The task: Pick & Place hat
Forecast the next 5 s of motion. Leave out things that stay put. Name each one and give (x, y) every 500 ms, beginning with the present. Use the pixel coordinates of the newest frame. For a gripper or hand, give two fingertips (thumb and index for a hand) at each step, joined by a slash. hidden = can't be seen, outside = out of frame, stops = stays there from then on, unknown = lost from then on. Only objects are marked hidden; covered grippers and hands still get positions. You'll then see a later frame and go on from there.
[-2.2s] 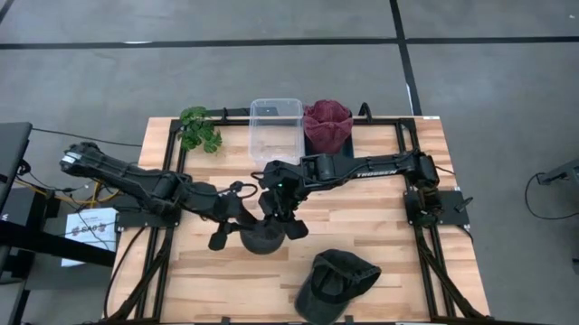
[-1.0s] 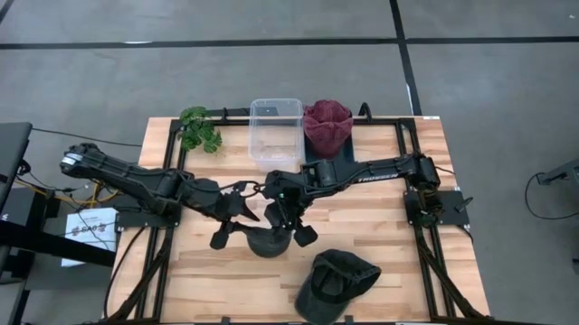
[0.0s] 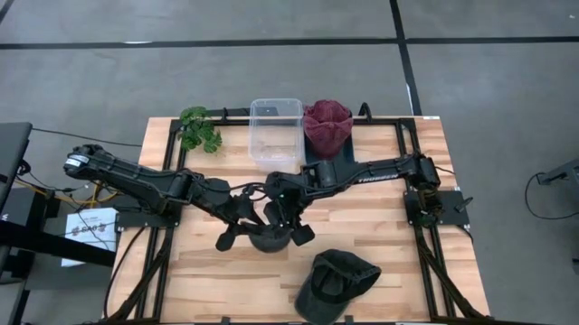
charcoal baseball cap: (270, 237) (269, 237) (269, 237) (270, 234) (262, 242) (257, 245) (259, 241) (263, 241) (267, 219) (270, 178) (270, 126)
robot's left gripper: (265, 227)/(261, 235) (265, 224)/(262, 232) (265, 223)/(264, 228) (263, 227)/(263, 227) (260, 231)/(260, 231) (253, 228)/(253, 228) (254, 230)/(254, 230) (252, 234)/(249, 240) (228, 218)/(224, 226) (210, 201)/(206, 209) (212, 202)/(208, 210)
robot's right gripper: (273, 229)/(272, 228) (272, 230)/(271, 229) (271, 231)/(271, 230) (275, 231)/(274, 230) (278, 234)/(273, 227) (278, 235)/(272, 227) (273, 234)/(272, 233) (273, 232)/(273, 232) (277, 223)/(277, 223) (278, 171)/(278, 171) (278, 117)/(278, 117)

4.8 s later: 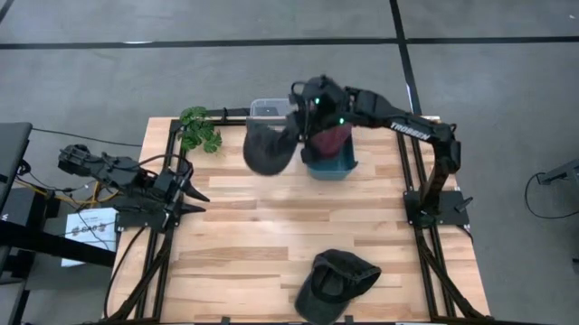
charcoal baseball cap: (270, 146) (272, 113) (274, 106) (275, 109) (274, 114) (275, 119) stops
human hand: outside outside (323, 300)/(334, 288) (319, 296)/(328, 284) (323, 305)/(332, 296) (319, 303)/(327, 293) (317, 296)/(324, 284) (318, 291)/(325, 280) (317, 288)/(323, 276) (309, 297)/(305, 284) (311, 300)/(311, 288)
robot's left gripper: (211, 202)/(207, 210) (212, 202)/(209, 210) (215, 198)/(212, 207) (219, 201)/(217, 210) stops
robot's right gripper: (278, 139)/(278, 139) (284, 96)/(284, 96) (278, 89)/(278, 89) (279, 104)/(279, 104) (283, 108)/(283, 108) (280, 108)/(280, 108) (276, 109)/(276, 109) (278, 105)/(278, 105) (284, 101)/(284, 101) (277, 112)/(277, 108) (285, 116)/(286, 103)

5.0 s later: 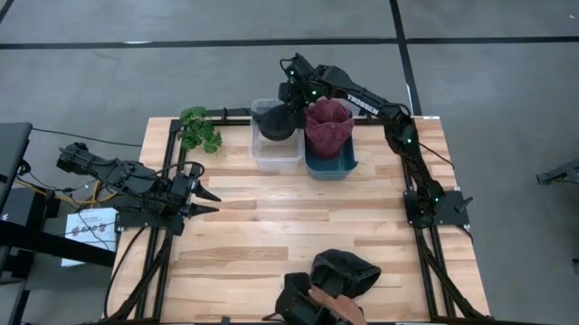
dark green-grey baseball cap: (335, 284) (335, 284) (335, 284) (335, 284) (335, 284) (335, 284) (335, 284) (334, 283) (328, 273) (308, 258) (285, 253)
robot's left gripper: (222, 201)/(220, 209) (229, 212)/(227, 219) (235, 224)/(232, 231) (244, 247)/(240, 254) (253, 233)/(251, 241) (247, 251)/(243, 258) (240, 263)/(235, 270) (240, 263)/(235, 270) (240, 262)/(235, 269) (241, 262)/(235, 269) (249, 257)/(245, 265)
robot's right gripper: (285, 115)/(286, 103) (295, 124)/(295, 111) (314, 174)/(313, 163) (331, 226)/(331, 212) (343, 261)/(348, 248) (328, 306)/(329, 293) (343, 312)/(342, 299) (345, 311)/(342, 300) (332, 295)/(332, 293) (312, 275)/(312, 274) (289, 275)/(289, 275)

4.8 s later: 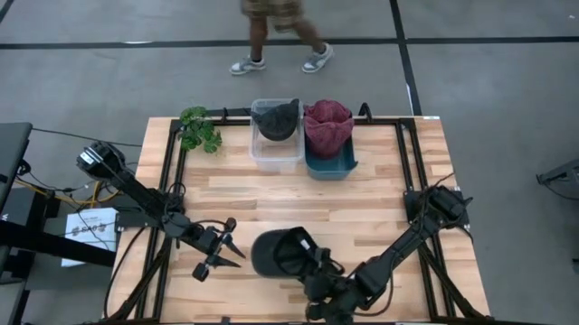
dark green-grey baseball cap: (289, 255) (279, 252) (274, 255) (275, 257) (281, 240) (286, 244) (290, 243) (287, 245) (276, 264) (261, 274) (261, 273)
robot's left gripper: (245, 260)/(241, 267) (249, 257)/(246, 265) (249, 257)/(249, 258) (250, 254)/(249, 255) (253, 239)/(253, 240) (254, 235)/(254, 235) (262, 238)/(262, 238) (261, 242)/(261, 242) (236, 263)/(235, 264) (224, 269)/(224, 270) (228, 261)/(228, 262)
robot's right gripper: (296, 275)/(296, 275) (284, 271)/(284, 271) (276, 268)/(276, 267) (274, 269)/(274, 266) (293, 254)/(300, 240) (322, 245)/(324, 243) (325, 234)/(325, 234) (312, 231)/(312, 231) (306, 243)/(306, 243) (292, 261)/(292, 261) (292, 319)/(292, 319)

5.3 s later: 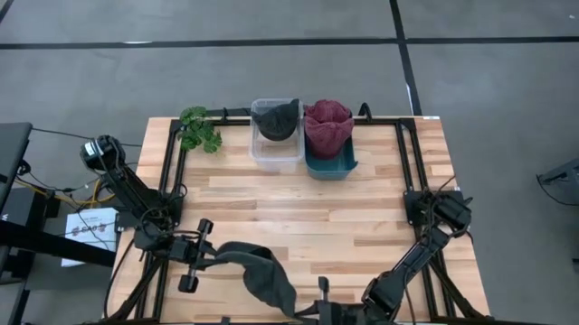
dark green-grey baseball cap: (261, 273) (261, 269) (261, 265) (262, 265) (264, 268) (265, 269) (266, 264) (269, 254) (268, 260) (264, 267) (266, 270)
robot's right gripper: (292, 319)/(292, 319) (303, 305)/(303, 305) (298, 270)/(298, 270) (268, 262)/(268, 262) (267, 297)/(267, 297) (271, 307)/(271, 307) outside (307, 312)/(307, 312) (309, 262)/(309, 262) (306, 232)/(306, 232) (281, 251)/(281, 251)

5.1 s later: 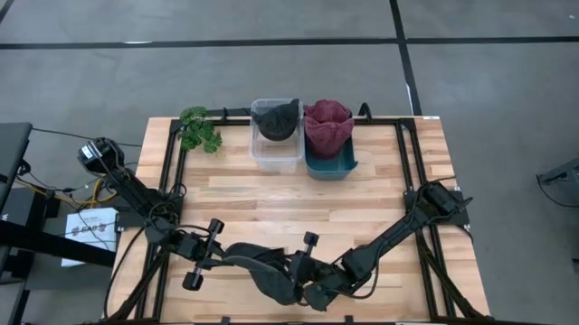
dark green-grey baseball cap: (266, 271) (264, 268) (264, 267) (266, 265) (265, 260) (262, 260) (261, 262) (262, 269) (267, 270) (296, 277) (322, 285)
robot's left gripper: (234, 264)/(234, 265) (234, 264)/(234, 265) (235, 264)/(234, 265) (236, 261)/(235, 262) (229, 254)/(229, 255) (223, 254)/(223, 255) (224, 255)/(224, 256) (224, 258)/(224, 260) (236, 263)/(231, 274) (243, 225)/(245, 239) (240, 222)/(243, 236)
robot's right gripper: (278, 256)/(278, 256) (304, 230)/(304, 230) (323, 252)/(323, 252) (308, 281)/(312, 272) (292, 294)/(296, 276) (291, 292)/(296, 276) (281, 292)/(285, 277) (279, 292)/(279, 292) (281, 293)/(281, 293) (295, 284)/(295, 284) (311, 269)/(311, 269)

